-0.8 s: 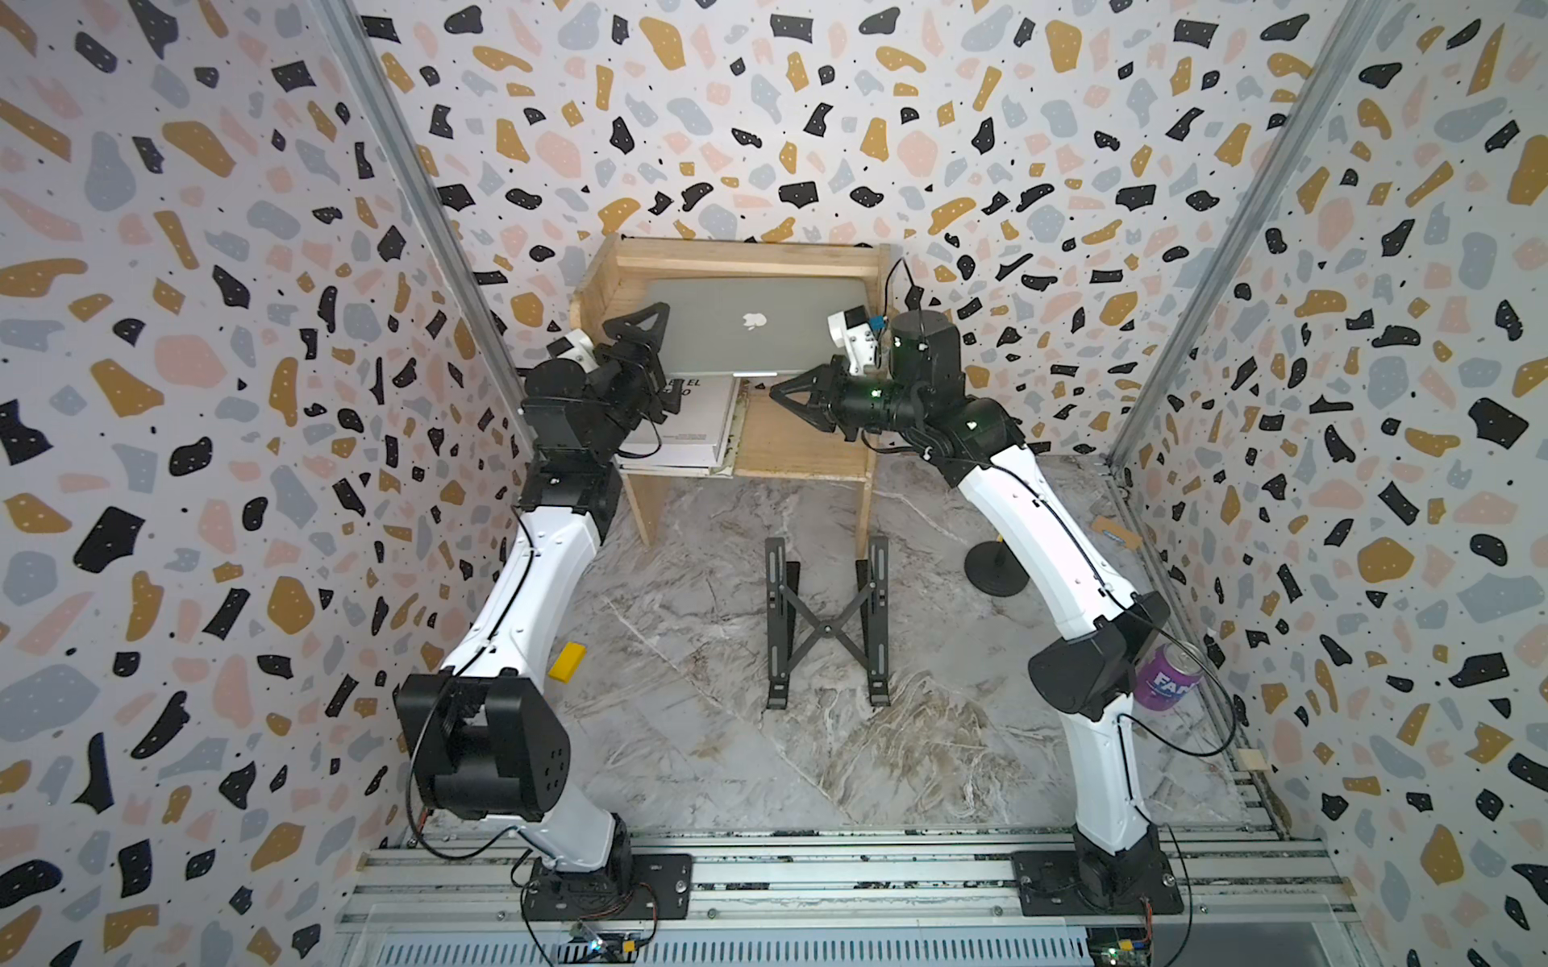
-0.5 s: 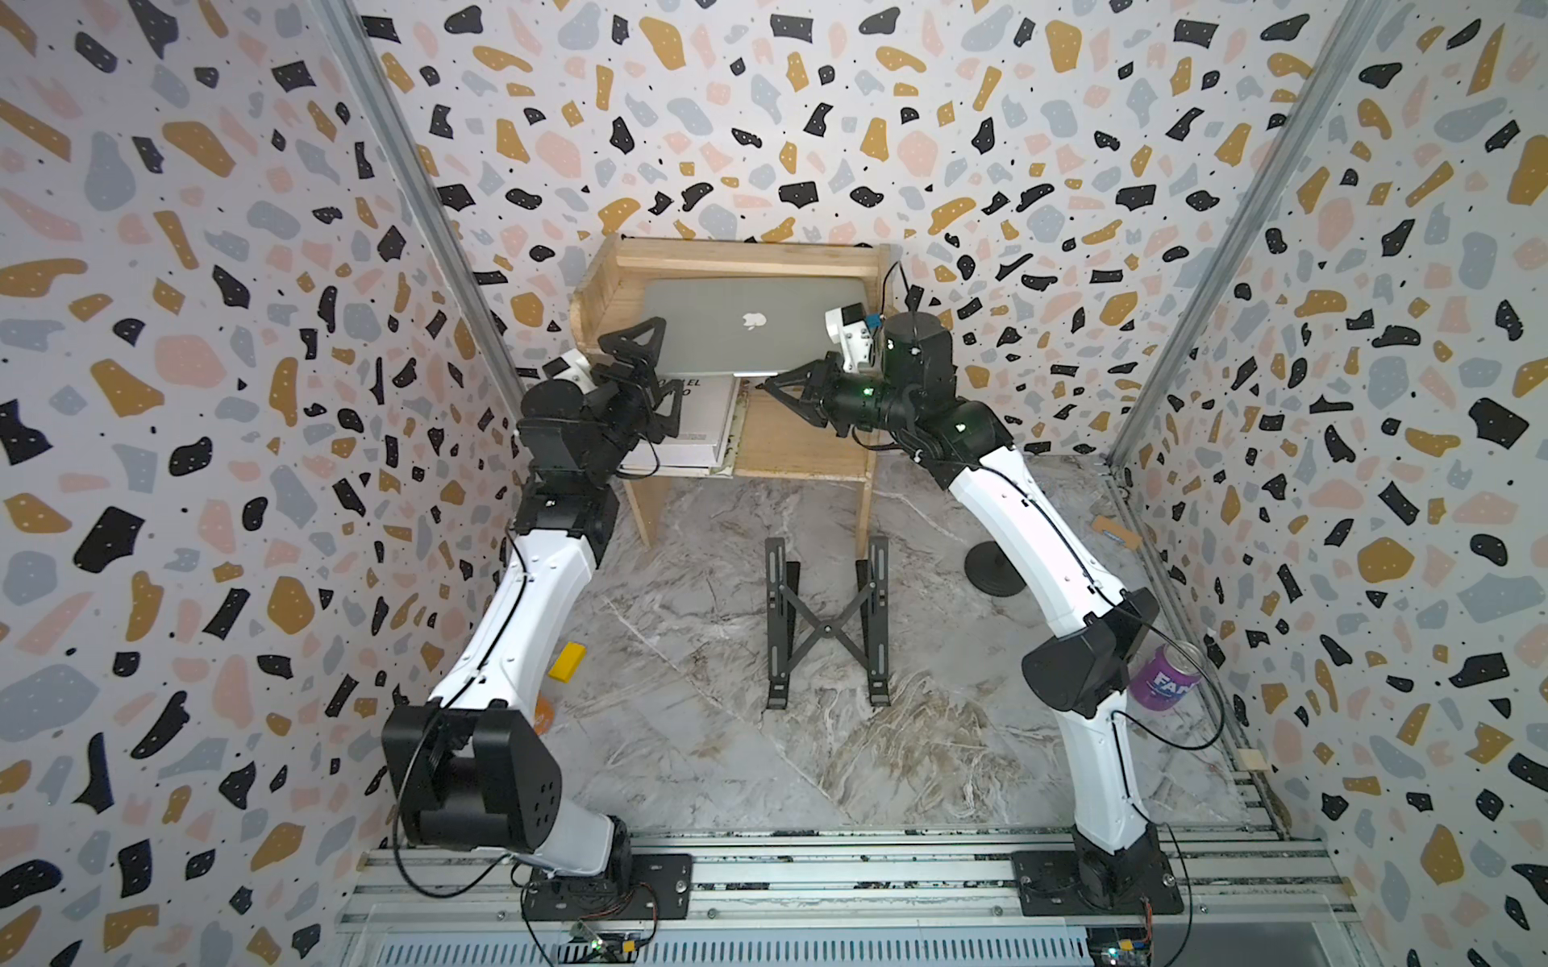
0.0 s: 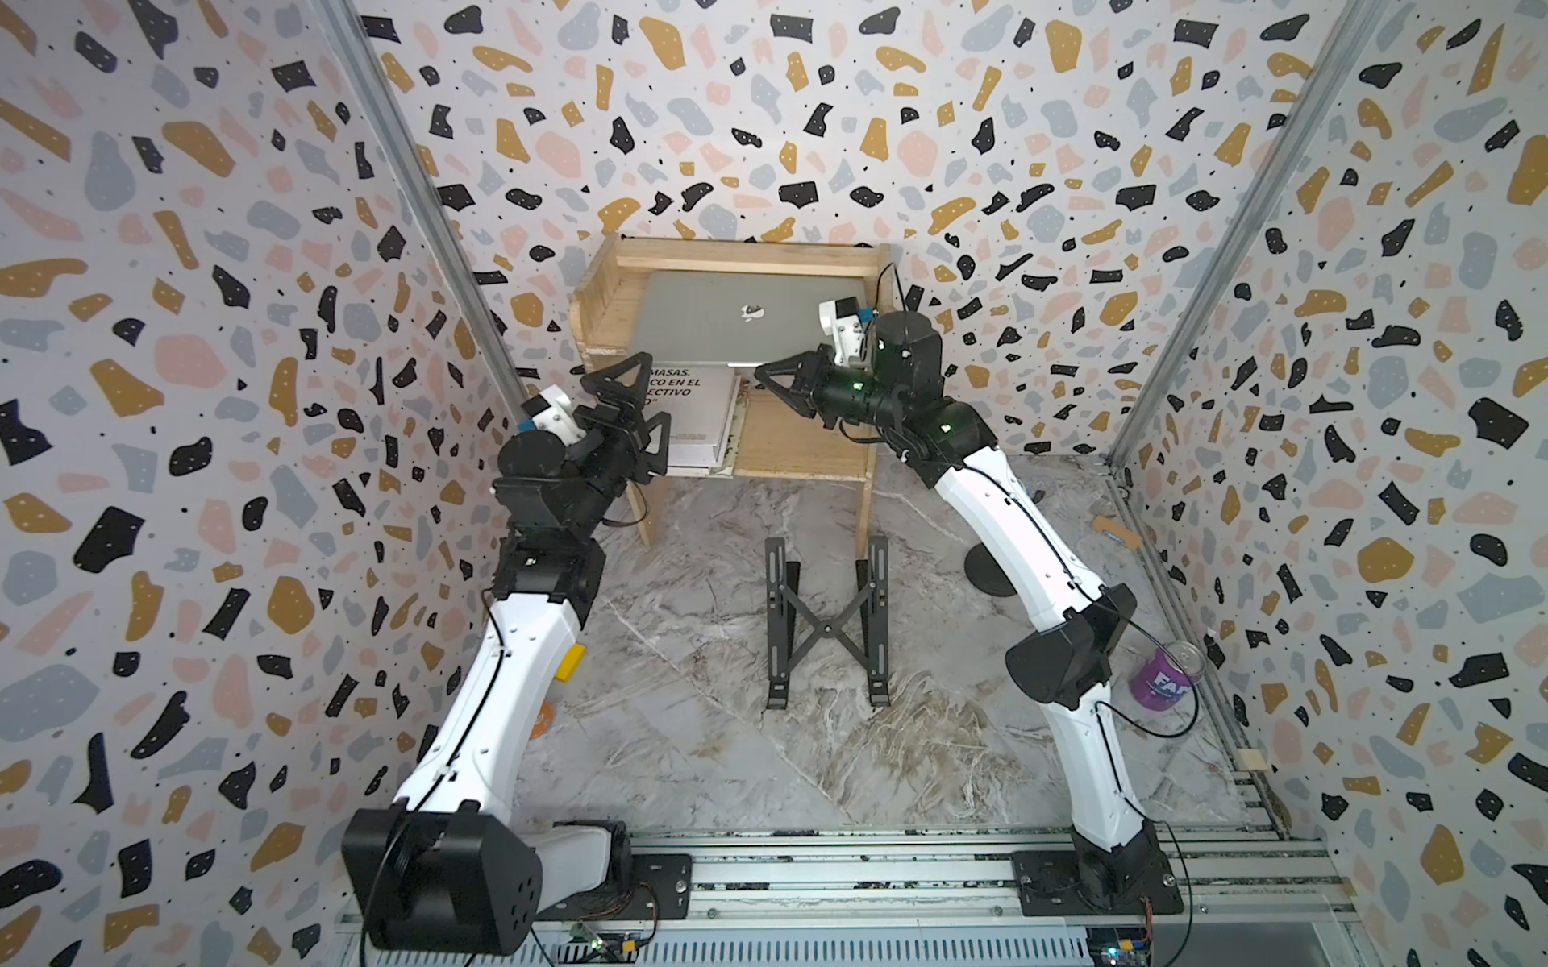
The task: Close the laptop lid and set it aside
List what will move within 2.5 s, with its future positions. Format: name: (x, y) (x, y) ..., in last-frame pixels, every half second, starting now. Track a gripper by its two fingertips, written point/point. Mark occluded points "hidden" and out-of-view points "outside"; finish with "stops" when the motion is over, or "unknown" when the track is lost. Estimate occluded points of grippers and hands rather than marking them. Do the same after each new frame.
left gripper: (648, 355)/(668, 416) (655, 418)/(654, 466) (661, 477)/(663, 515) (650, 546)/(671, 557) (649, 591)/(678, 590) (655, 612)/(685, 612)
right gripper: (755, 370)/(757, 380) (744, 368)/(747, 378) (791, 445)/(793, 455) (937, 552)/(955, 552) (1009, 609)/(1035, 606) (1016, 626)/(1042, 624)

